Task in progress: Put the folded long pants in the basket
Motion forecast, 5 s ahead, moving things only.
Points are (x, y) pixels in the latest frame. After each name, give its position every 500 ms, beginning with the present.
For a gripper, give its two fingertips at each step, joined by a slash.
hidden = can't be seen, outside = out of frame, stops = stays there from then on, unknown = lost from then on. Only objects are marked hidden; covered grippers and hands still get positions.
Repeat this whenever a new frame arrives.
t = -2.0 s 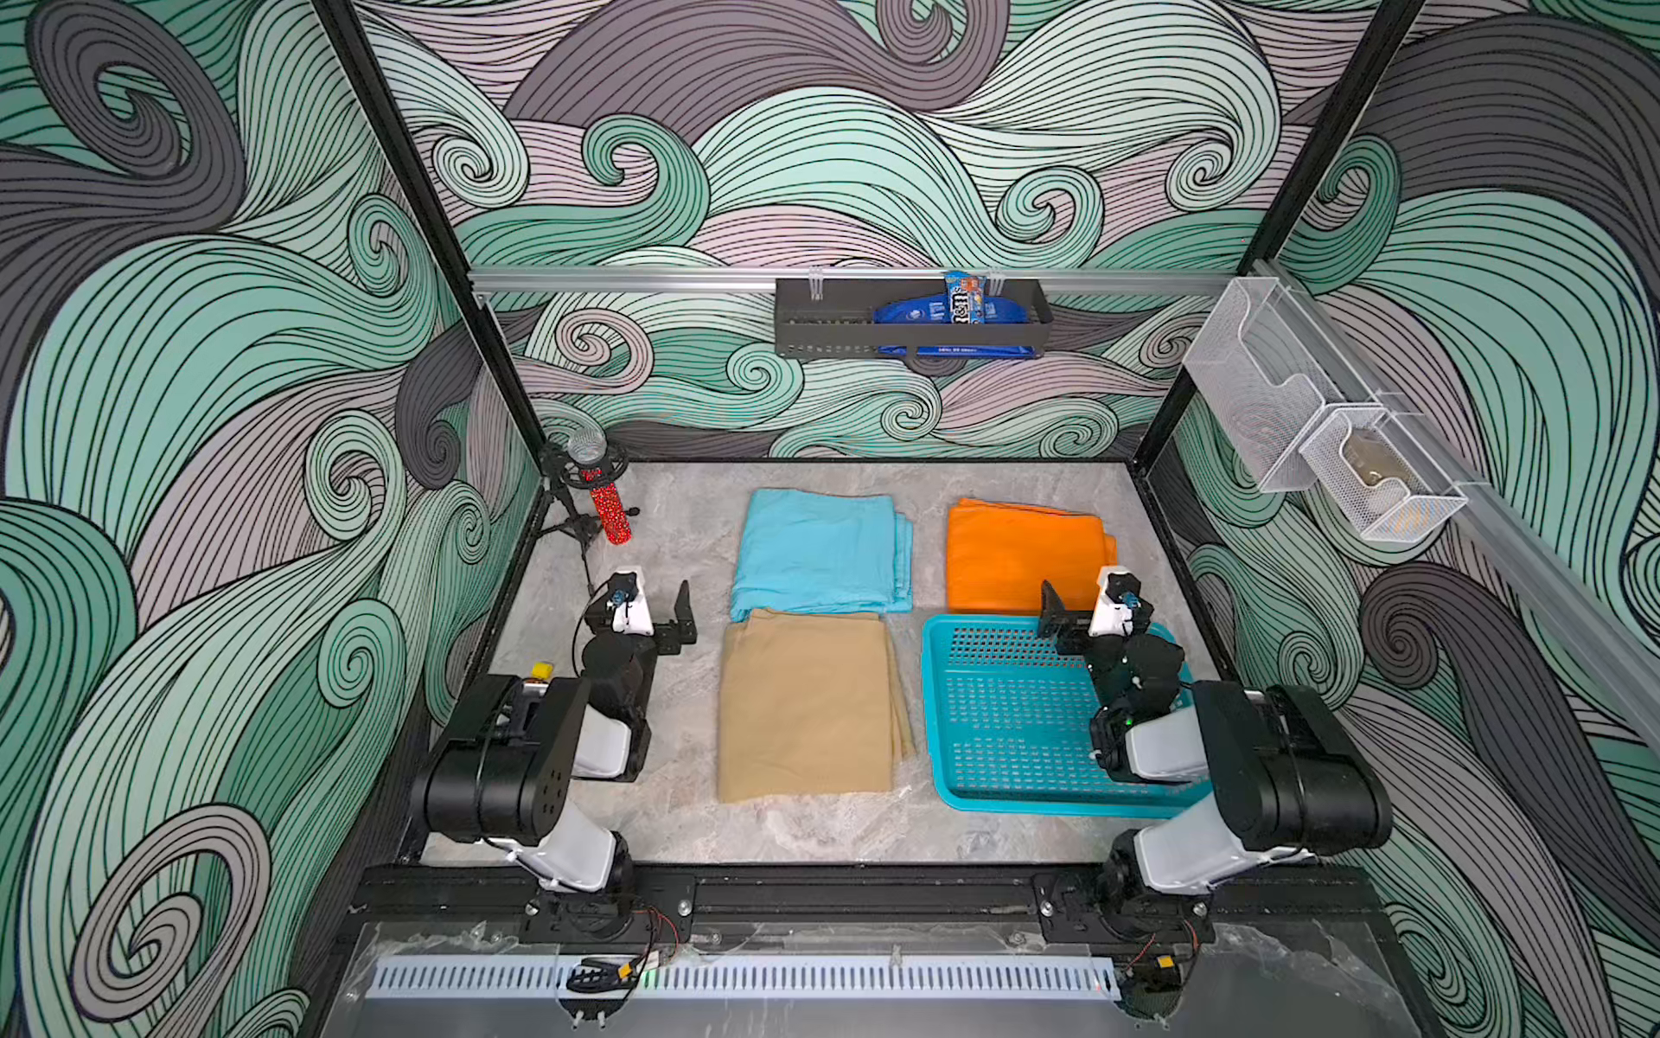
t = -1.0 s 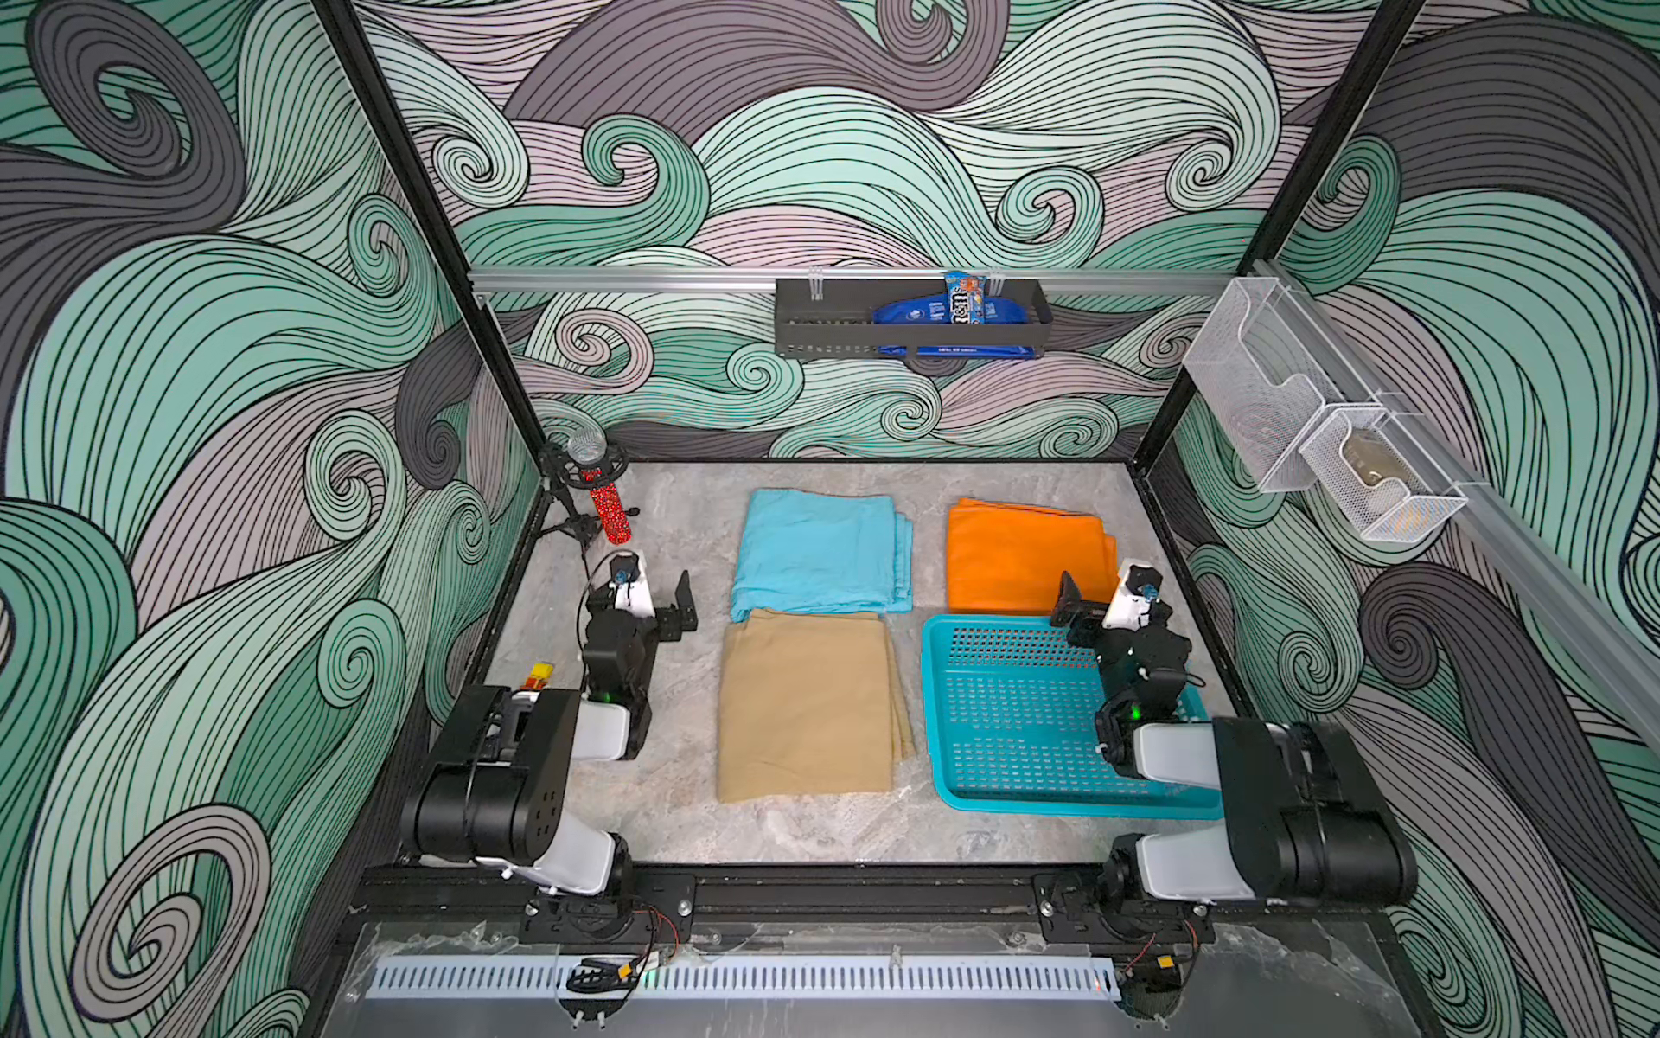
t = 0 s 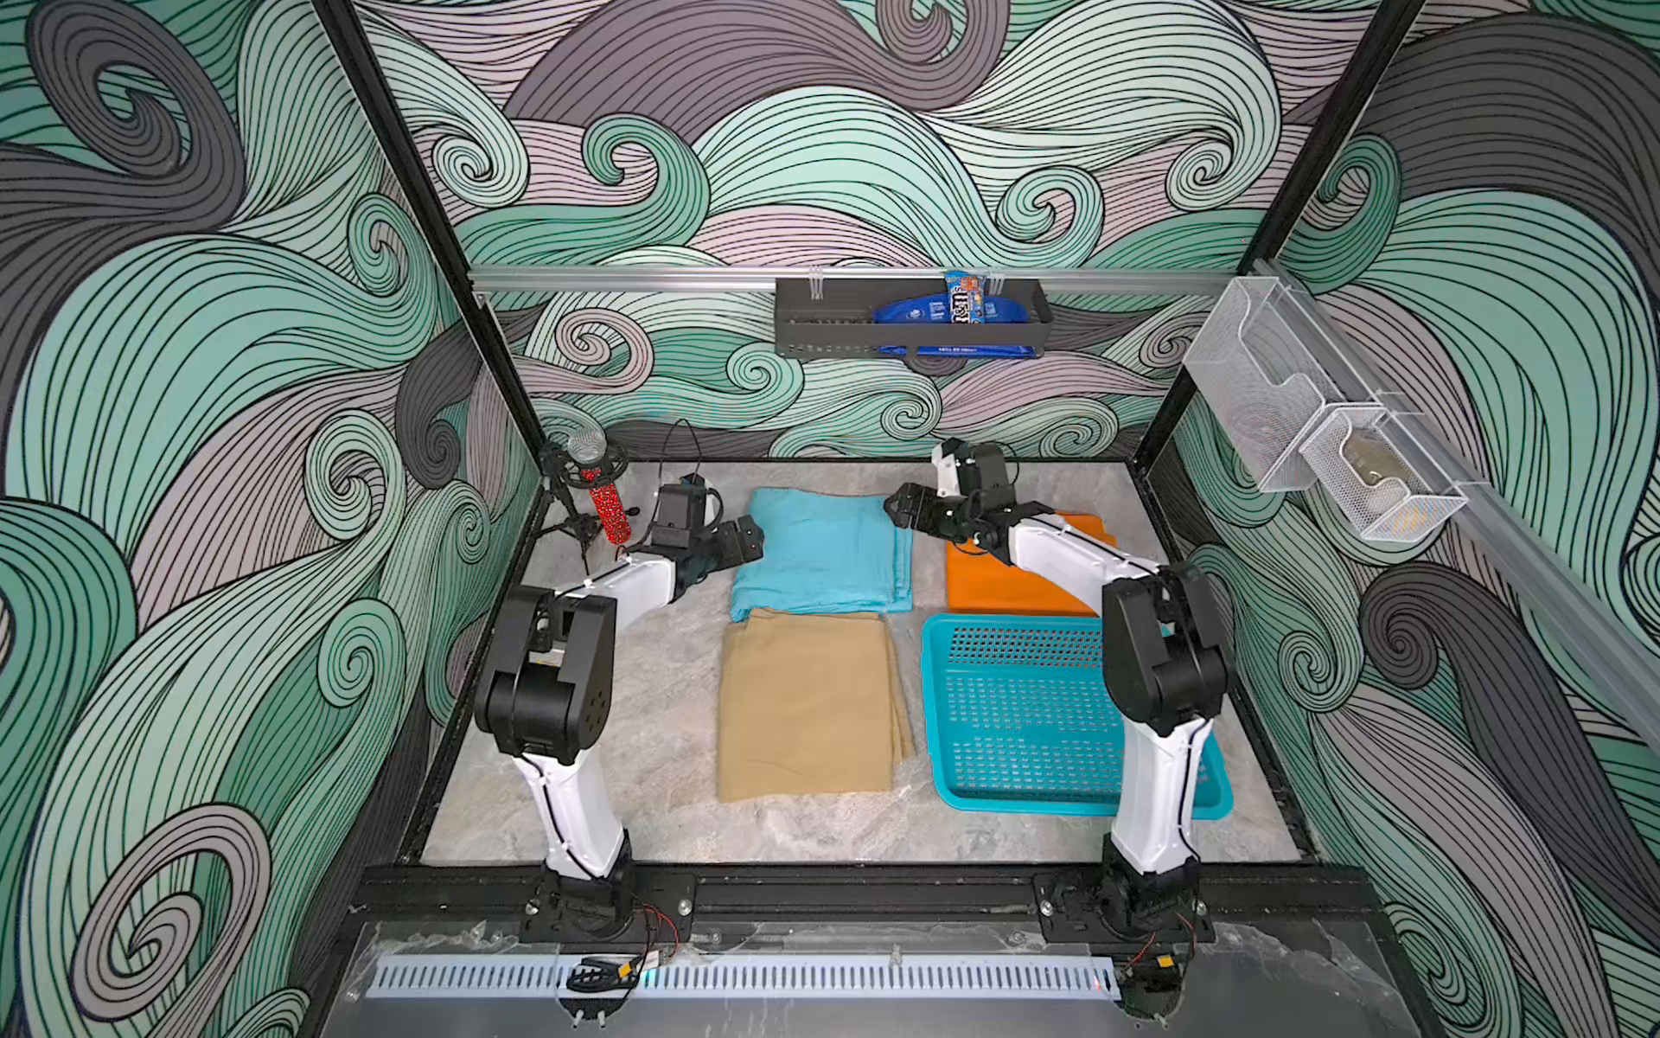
turquoise folded pants: (822, 553) (822, 553) (821, 553) (818, 553) (830, 520) (897, 528) (991, 611) (1039, 666) (1048, 683) (1052, 690) (1047, 707)
left gripper: (763, 548)/(752, 519) (763, 564)/(754, 533) (770, 567)/(761, 543) (768, 572)/(762, 562) (784, 526)/(781, 518) (849, 535)/(846, 527) (947, 629)/(945, 622) (991, 690)/(988, 681) (992, 707)/(990, 696) (1001, 714)/(998, 703) (999, 730)/(998, 714)
right gripper: (884, 509)/(908, 485) (878, 541)/(902, 516) (870, 551)/(890, 529) (867, 552)/(875, 542) (875, 511)/(878, 504) (949, 519)/(952, 512) (1041, 600)/(1044, 592) (1091, 654)/(1094, 644) (1095, 668)/(1097, 658) (1094, 677)/(1097, 664) (1087, 690)/(1096, 658)

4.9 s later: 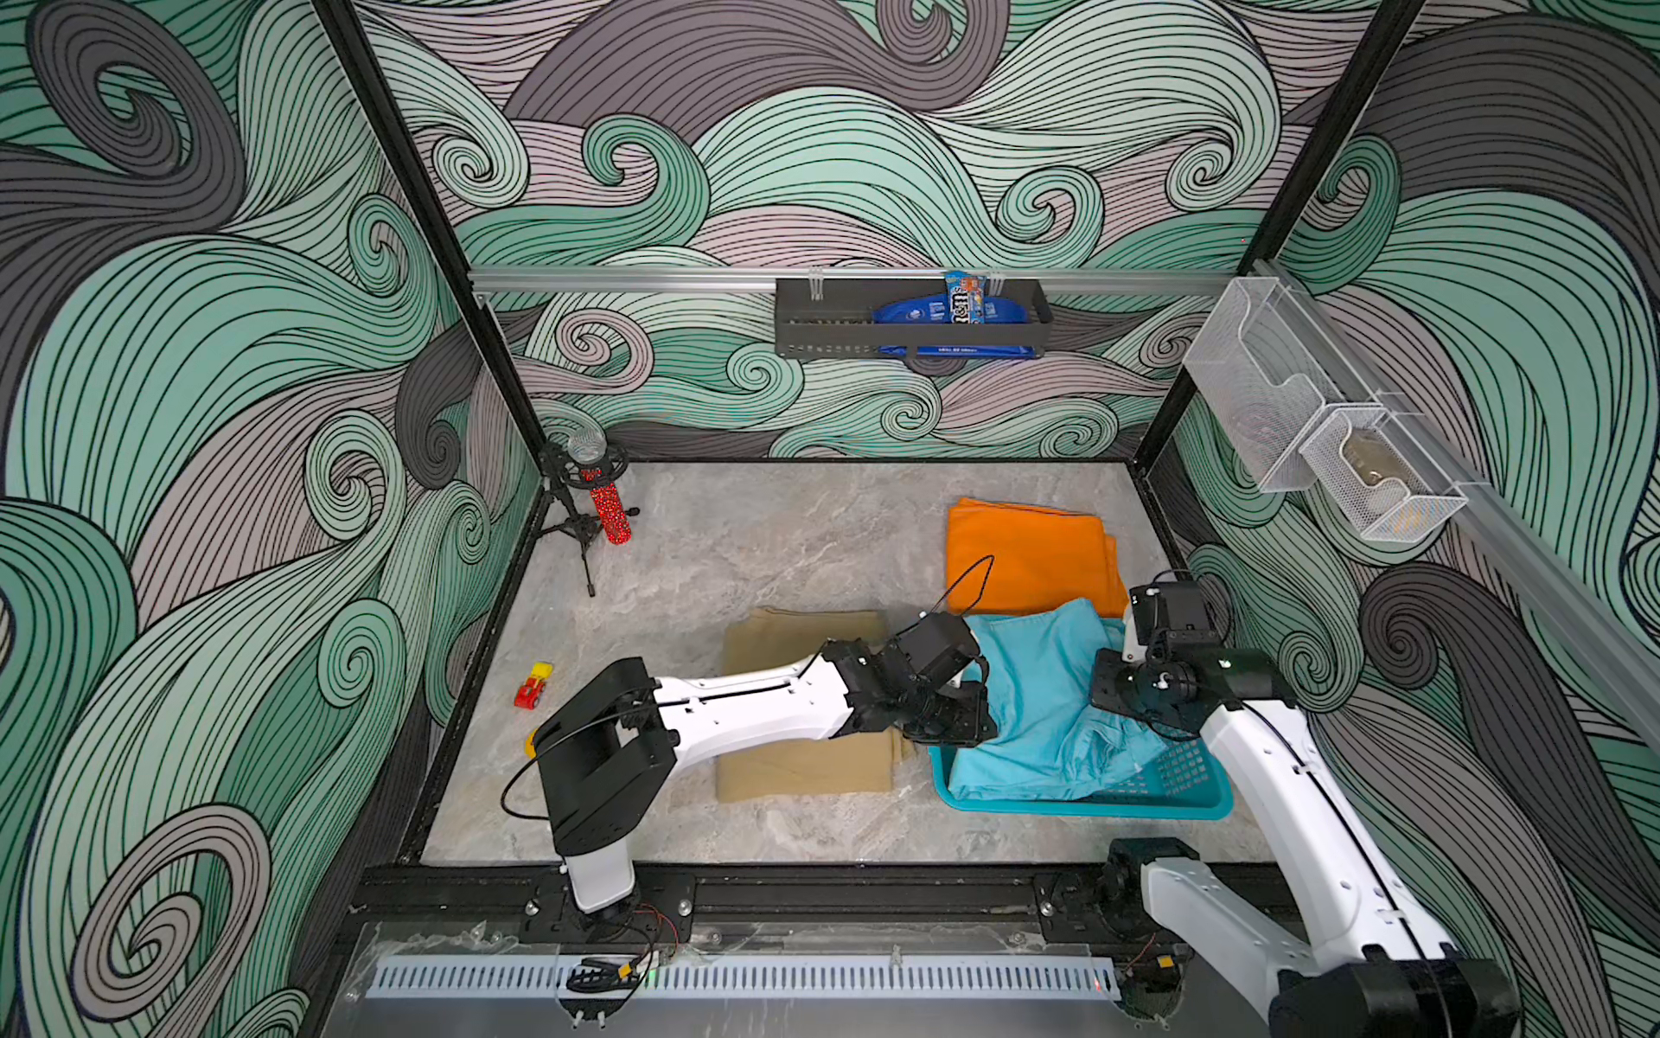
orange folded pants: (1032, 558) (1032, 558) (1032, 558) (1032, 558) (1032, 558) (1024, 558) (978, 563) (941, 566) (947, 561) (989, 521) (1022, 545)
left gripper: (999, 732)/(996, 719) (1003, 720)/(1011, 680) (964, 604)/(972, 565) (945, 568)/(955, 532) (921, 564)/(931, 530) (899, 560)/(910, 529) (884, 563)/(892, 536) (882, 563)/(887, 547) (893, 555)/(891, 545) (928, 507)/(925, 499) (957, 519)/(956, 512)
right gripper: (1089, 695)/(1097, 664) (1072, 654)/(1085, 613) (1069, 588)/(1076, 549) (1062, 541)/(1071, 504) (1081, 550)/(1094, 517) (1064, 553)/(1082, 523) (1018, 548)/(1032, 522) (985, 540)/(993, 522) (989, 535)/(993, 524) (1034, 489)/(1037, 479) (1073, 514)/(1076, 504)

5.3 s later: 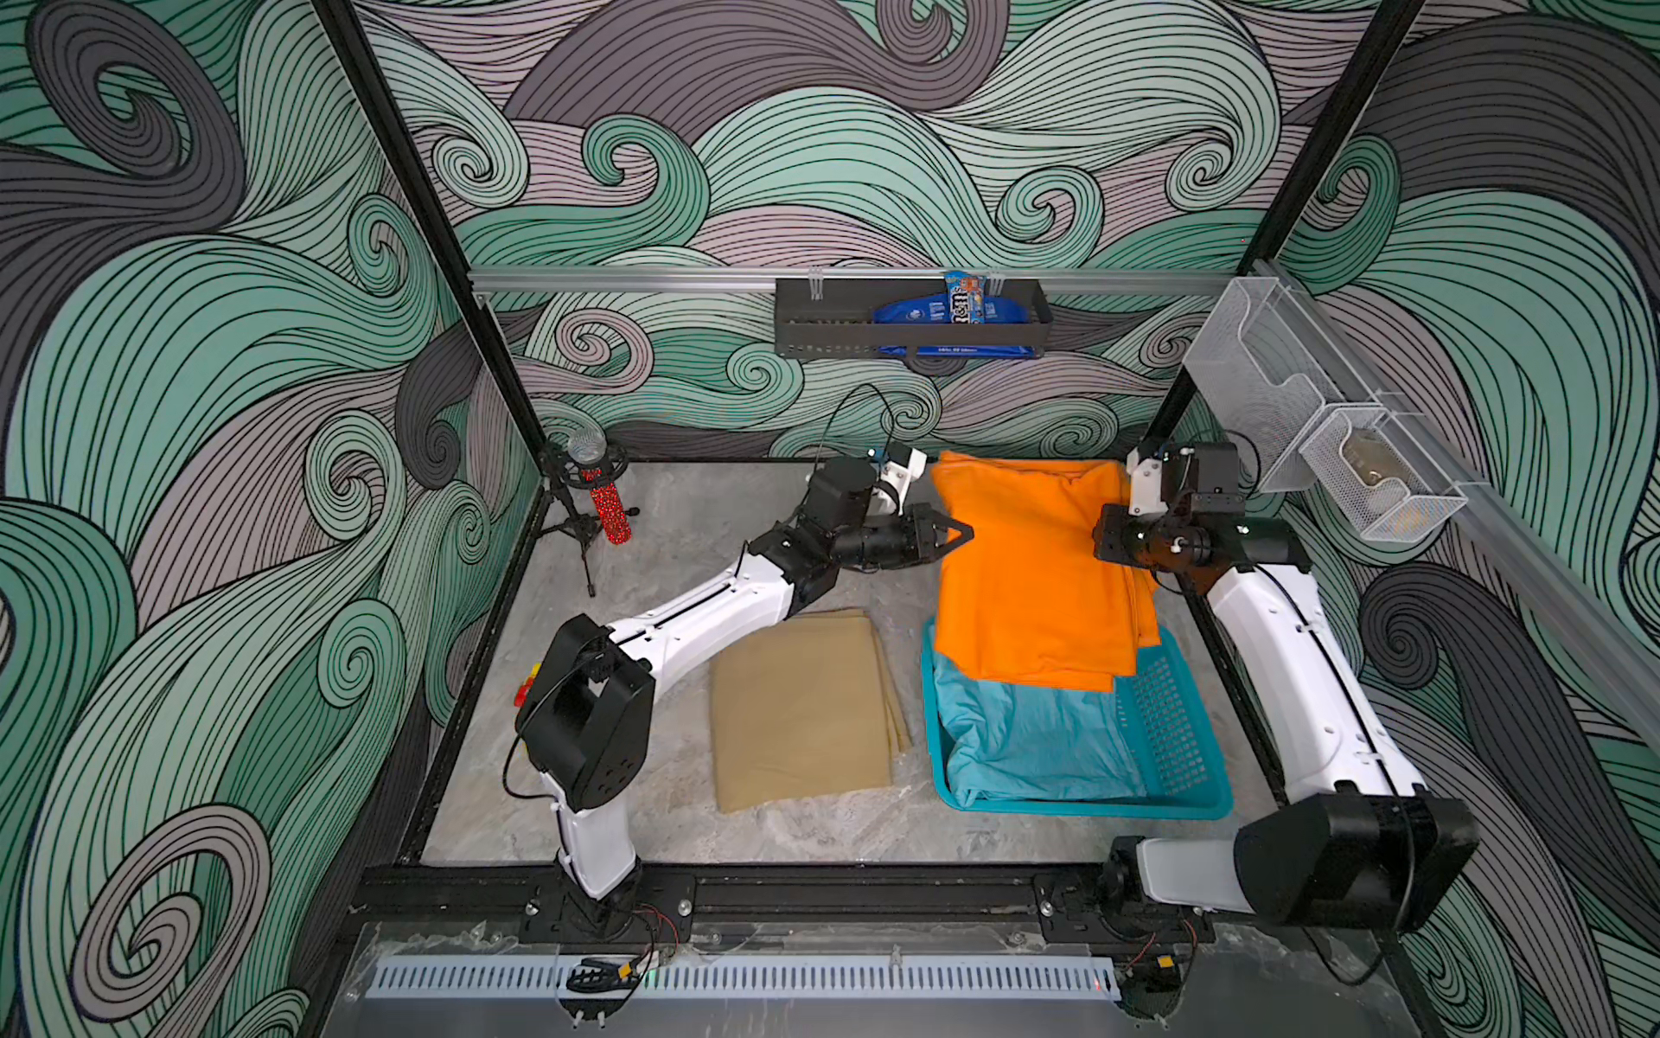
orange folded pants: (1040, 571) (1053, 682) (1052, 709) (1041, 710) (1039, 708) (1039, 708) (1039, 708) (1042, 711) (1028, 683) (982, 609) (950, 567)
teal plastic basket: (1069, 716) (1069, 716) (1069, 716) (1069, 716) (1069, 716) (1069, 716) (1069, 716) (1072, 721) (1056, 700) (1008, 627) (981, 580)
left gripper: (973, 537)/(973, 529) (982, 654)/(982, 646) (969, 693)/(971, 682) (957, 693)/(973, 661) (918, 674)/(936, 643) (894, 676)/(909, 654) (921, 676)/(927, 664) (941, 675)/(942, 667) (935, 637)/(935, 629) (893, 571)/(893, 564) (848, 546)/(862, 522)
right gripper: (1095, 542)/(1097, 532) (1100, 638)/(1102, 627) (1088, 653)/(1092, 639) (1079, 630)/(1089, 589) (1050, 633)/(1060, 598) (1015, 659)/(1023, 636) (1028, 620)/(1026, 594) (1039, 587)/(1030, 555) (1034, 603)/(1027, 572) (1029, 613)/(1024, 584) (988, 650)/(973, 620)

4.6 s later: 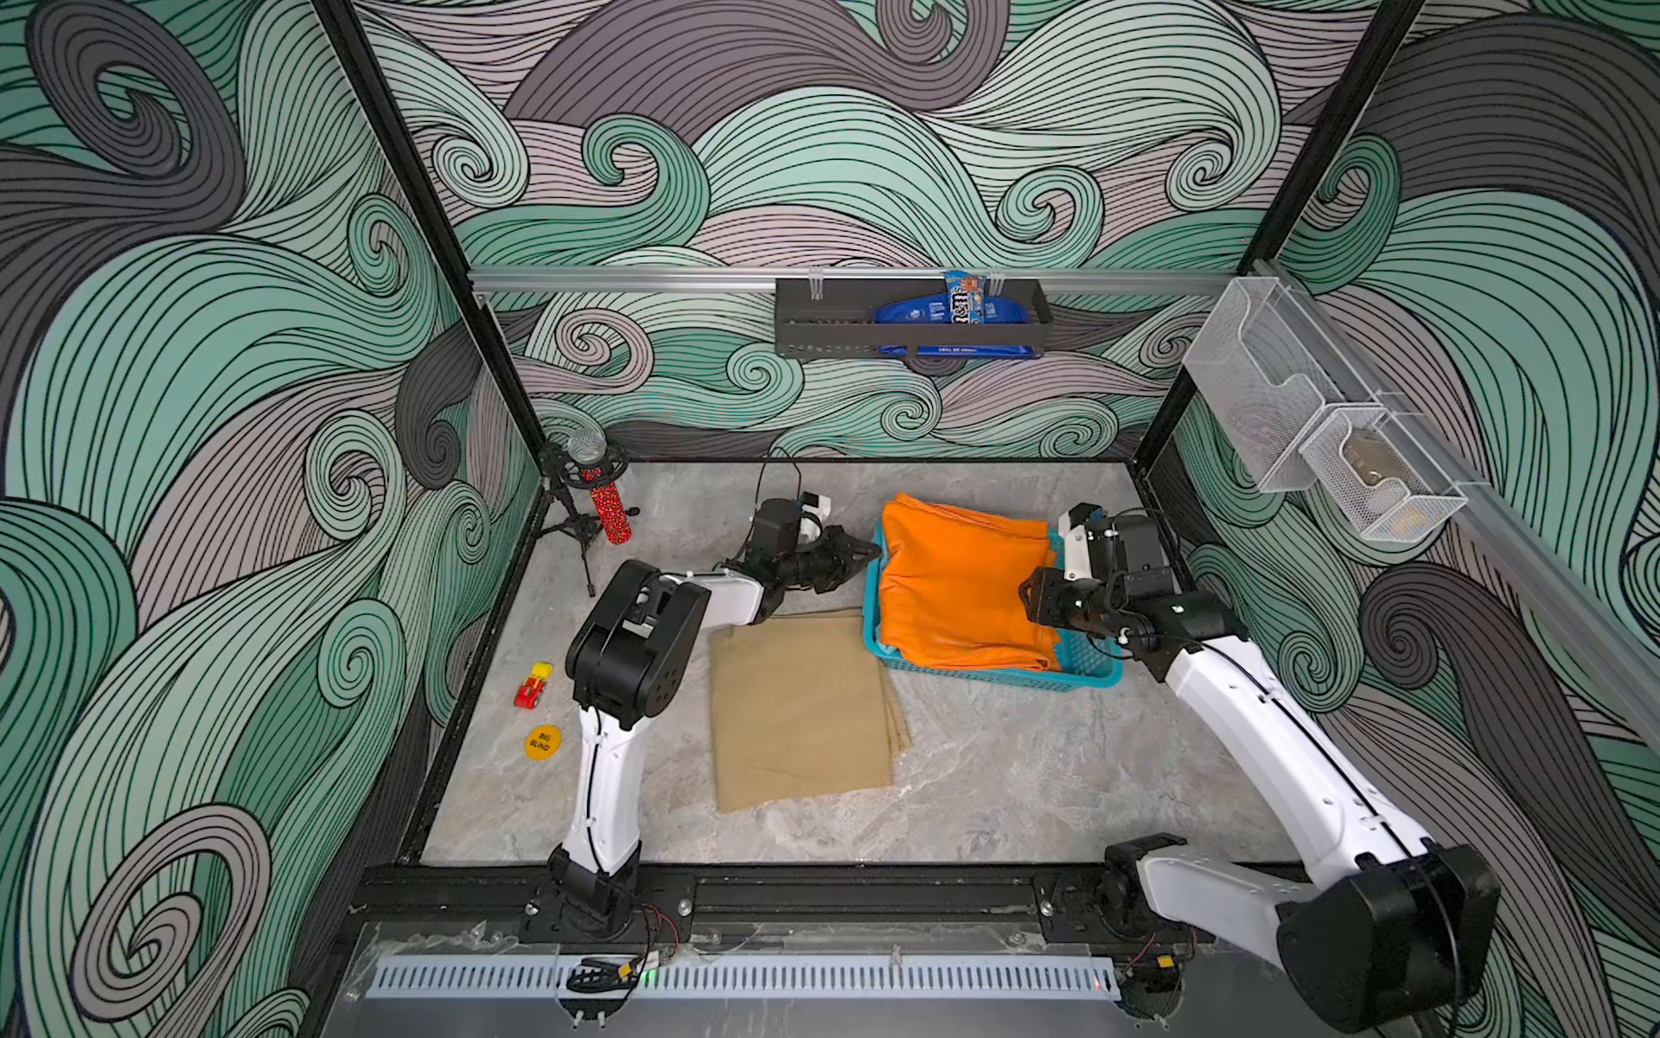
orange folded pants: (967, 586) (944, 561) (941, 555) stops
khaki folded pants: (804, 708) (804, 708) (804, 708) (804, 708) (797, 708) (788, 715) (776, 692) (785, 603) (887, 537) (967, 544) (980, 555)
teal plastic basket: (993, 602) (976, 572) (973, 566) stops
left gripper: (879, 555)/(879, 548) (836, 542)/(856, 513) (782, 542)/(797, 506) (745, 652)/(750, 620) (742, 685)/(744, 661) (733, 698)/(732, 687) (731, 670)/(729, 662) (751, 570)/(751, 562) (848, 517)/(848, 509) (914, 516)/(914, 509) (921, 538)/(921, 530)
right gripper: (1027, 615)/(1022, 586) (973, 663)/(955, 632) (917, 716)/(894, 682) (886, 731)/(867, 701) (858, 715)/(845, 694) (849, 722)/(845, 712) (831, 693)/(829, 685) (837, 620)/(835, 612) (946, 553)/(944, 545) (1029, 558)/(1029, 550) (1035, 577)/(1035, 569)

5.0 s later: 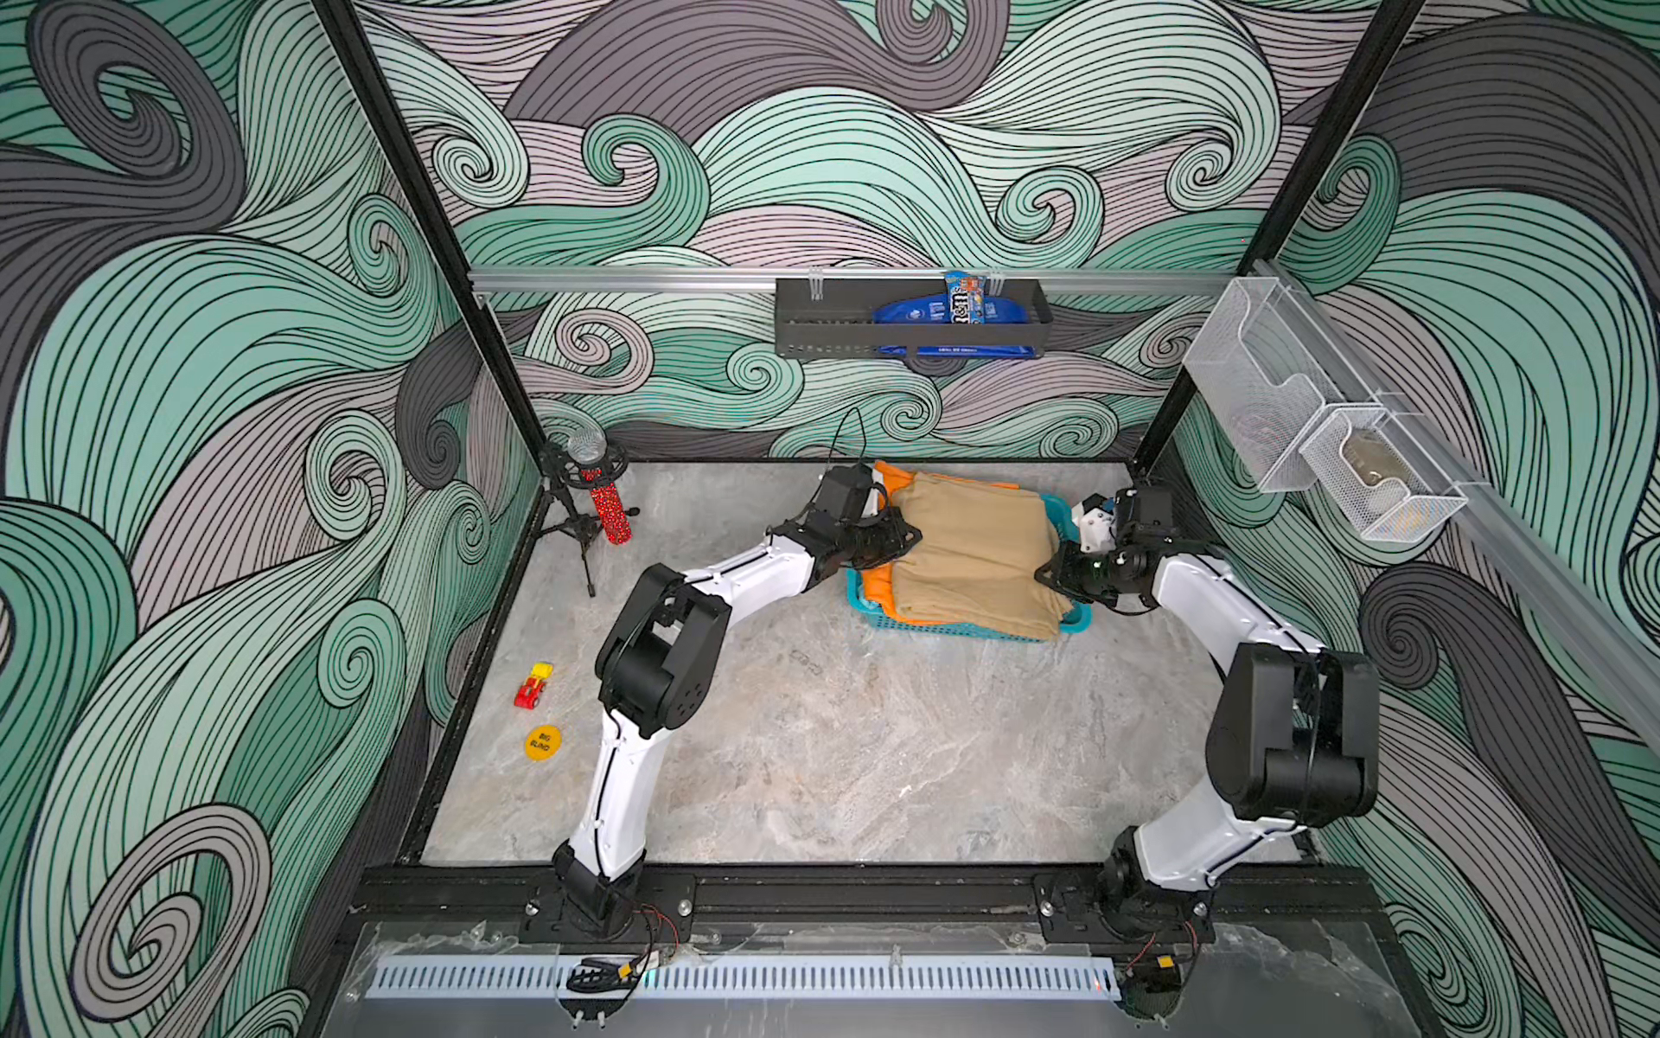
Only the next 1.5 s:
left gripper: (921, 540)/(921, 532) (929, 544)/(940, 519) (848, 493)/(864, 446) (685, 581)/(599, 586)
right gripper: (1035, 579)/(1035, 571) (1031, 559)/(1037, 530) (1037, 576)/(1043, 532) (1037, 589)/(1126, 589)

